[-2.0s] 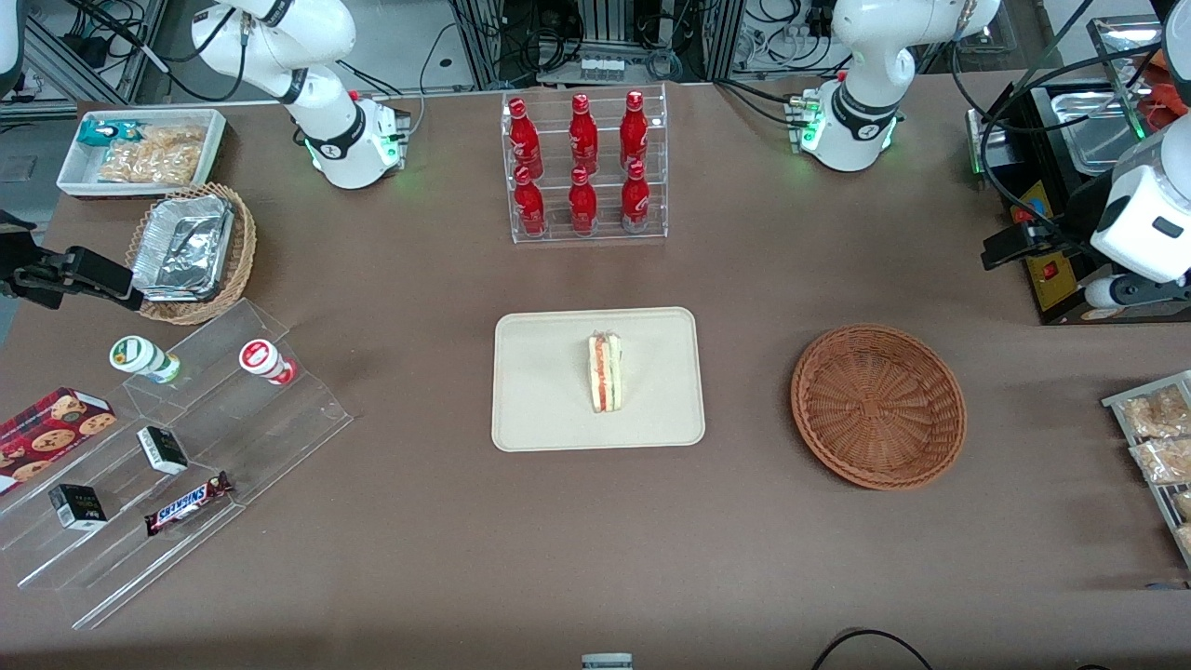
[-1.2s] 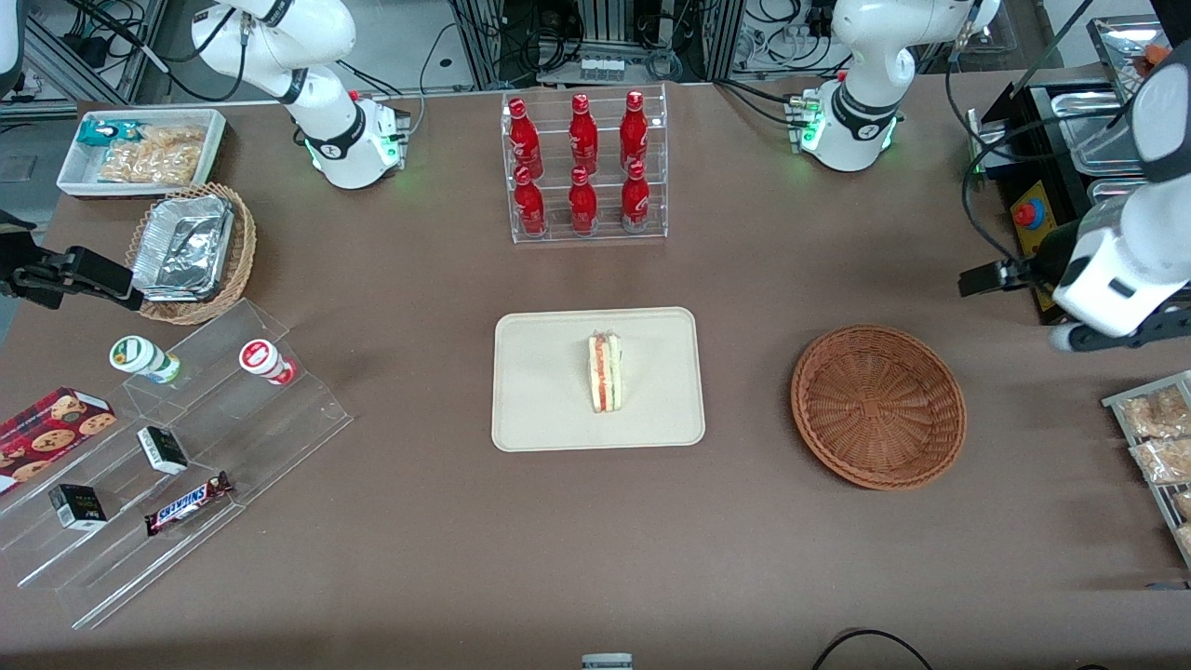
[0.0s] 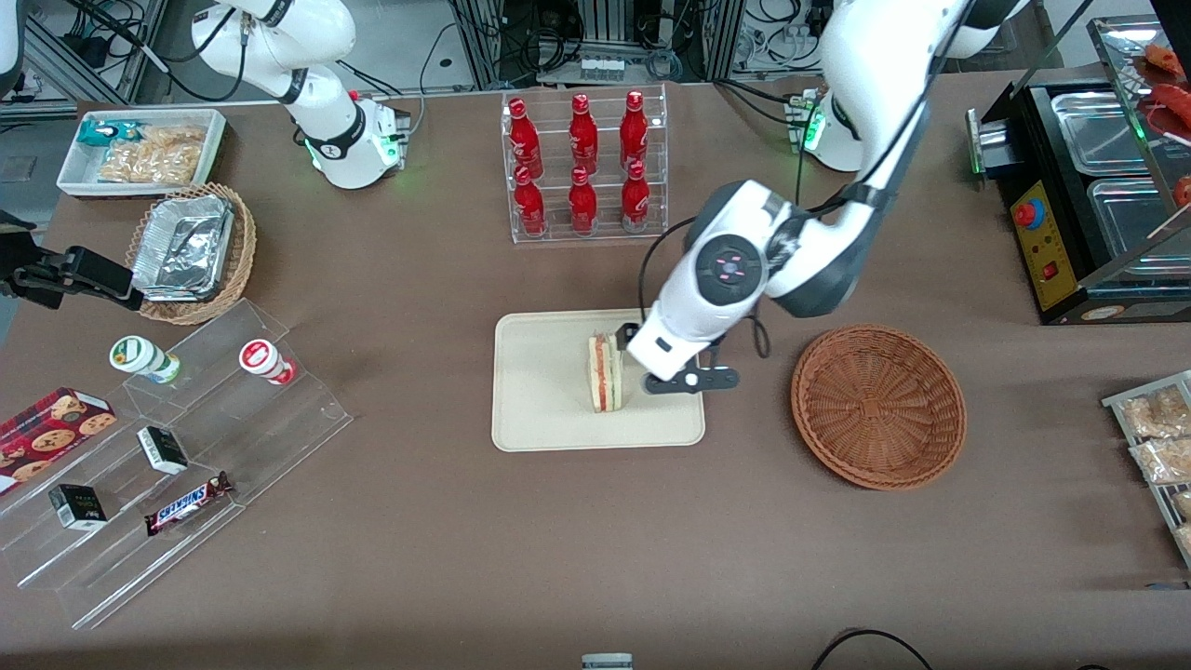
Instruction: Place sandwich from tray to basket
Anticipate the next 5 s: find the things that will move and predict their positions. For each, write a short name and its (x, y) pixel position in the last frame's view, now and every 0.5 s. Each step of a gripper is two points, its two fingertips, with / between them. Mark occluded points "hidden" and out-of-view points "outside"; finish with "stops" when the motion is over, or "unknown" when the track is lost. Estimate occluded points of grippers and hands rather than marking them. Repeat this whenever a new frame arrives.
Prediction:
triangular sandwich: (605, 372) (605, 372) (605, 372) (605, 372) (603, 373) (612, 379) (667, 405) hidden hidden (884, 398) (878, 396)
gripper: (635, 349)/(690, 345) (597, 366)/(648, 358) (579, 361)/(629, 353) (581, 367)/(629, 358) (581, 361)/(619, 354) (594, 361)/(608, 357) (624, 385)/(631, 383) (746, 398)/(753, 394) (886, 381)/(894, 377) (883, 387)/(890, 384) (875, 382)/(882, 379)

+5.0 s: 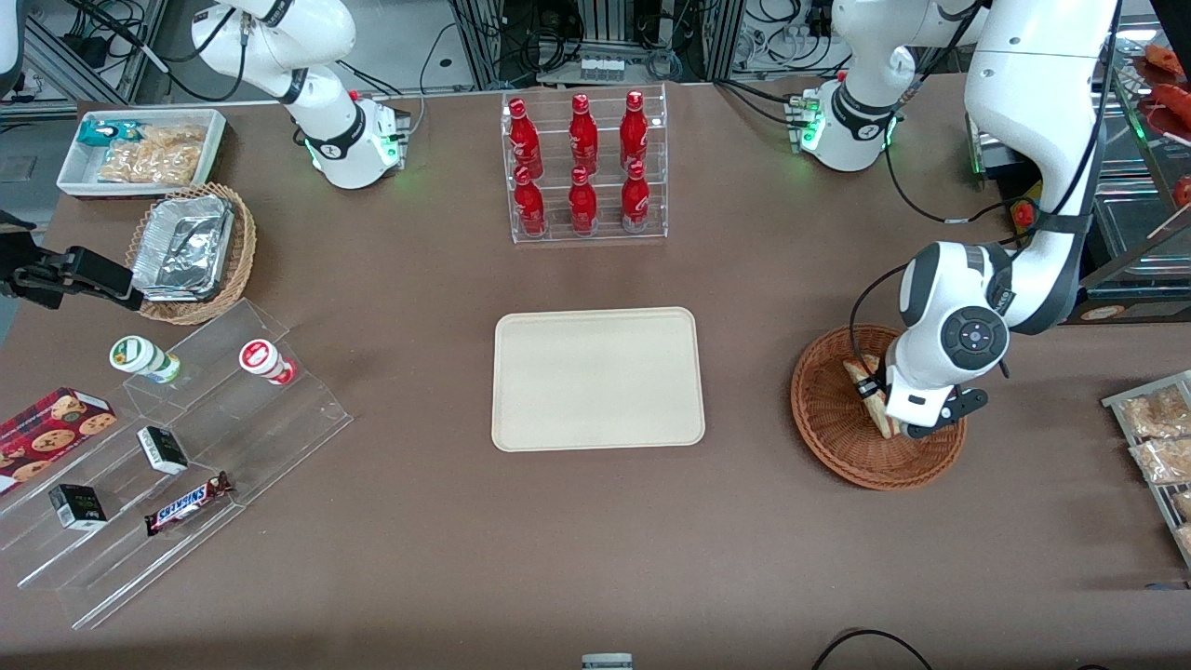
gripper: (875, 382)/(882, 379) (868, 384)/(875, 378) (863, 403)/(893, 382) (922, 405)/(968, 368) (974, 396)/(1025, 357) (1022, 275)/(1094, 253) (988, 260)/(1064, 244) (982, 247)/(1059, 234) (983, 244)/(1061, 233) (975, 244)/(1051, 233) (975, 252)/(1050, 237)

